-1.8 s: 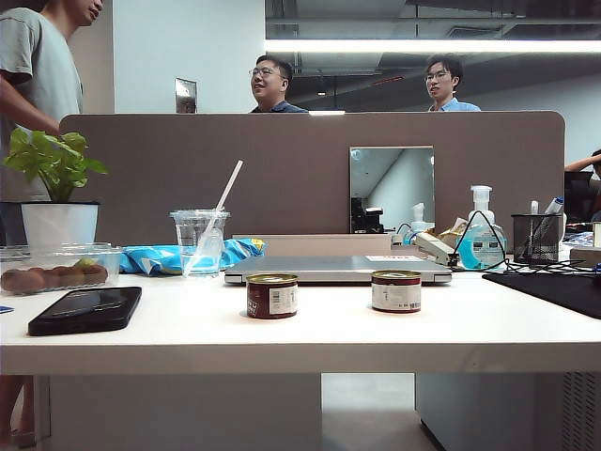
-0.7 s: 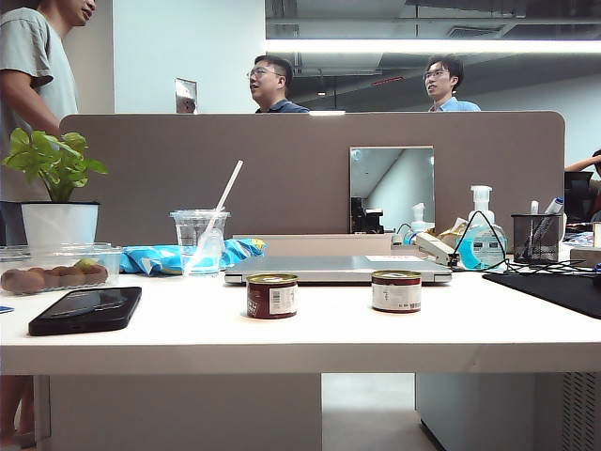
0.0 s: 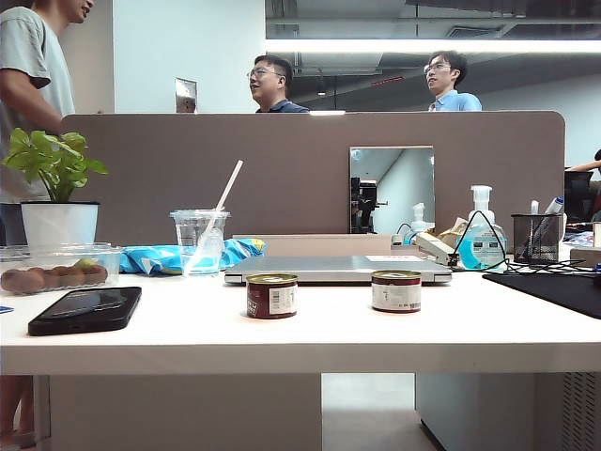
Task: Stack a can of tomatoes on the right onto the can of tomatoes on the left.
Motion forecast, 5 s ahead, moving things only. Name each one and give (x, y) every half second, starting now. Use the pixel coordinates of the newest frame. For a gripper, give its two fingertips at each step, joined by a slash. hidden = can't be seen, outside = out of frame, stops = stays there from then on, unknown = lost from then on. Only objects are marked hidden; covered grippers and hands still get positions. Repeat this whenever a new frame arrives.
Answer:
small dark red tomato can with white label: (396, 291) (396, 291) (396, 291) (396, 291) (396, 291) (396, 291) (396, 291) (396, 291) (398, 292) (400, 292) (388, 272)
robot's right gripper: outside (552, 29)/(568, 37) (393, 197)/(441, 190) (350, 219)/(402, 209) (356, 262)/(408, 251) (360, 287)/(412, 274) (366, 291)/(408, 280) (372, 291)/(406, 283) (369, 298)/(416, 286) (385, 310)/(427, 297) (389, 303)/(416, 295)

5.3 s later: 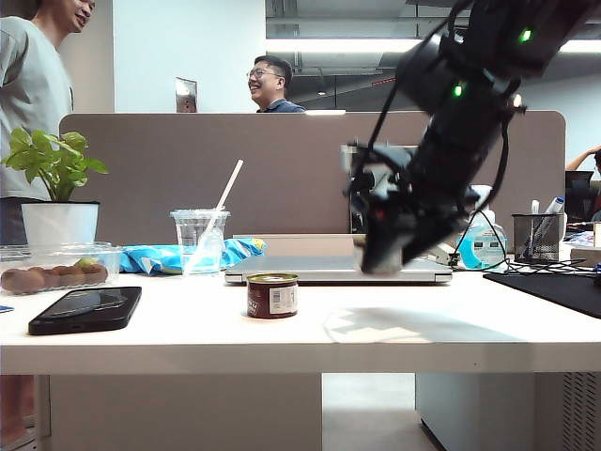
small dark red tomato can with white label: (378, 255) (301, 221) (273, 215) (278, 249) (273, 255) (274, 263) stops
robot's right gripper: (370, 269)/(397, 265) (294, 233)/(321, 233) (257, 221)/(285, 220) (268, 262)/(296, 260) (259, 268)/(294, 265) (254, 276)/(300, 270) (246, 244)/(301, 239) (290, 102)/(291, 102) outside outside (489, 78)/(490, 78)

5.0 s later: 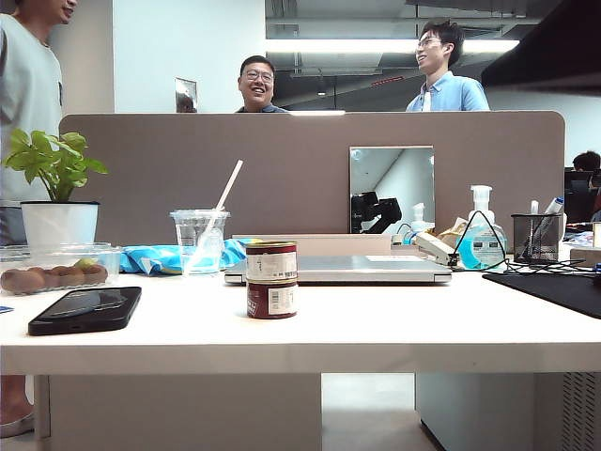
robot's right gripper: (489, 75)/(490, 75) (494, 102)/(495, 102) outside outside outside outside outside stops

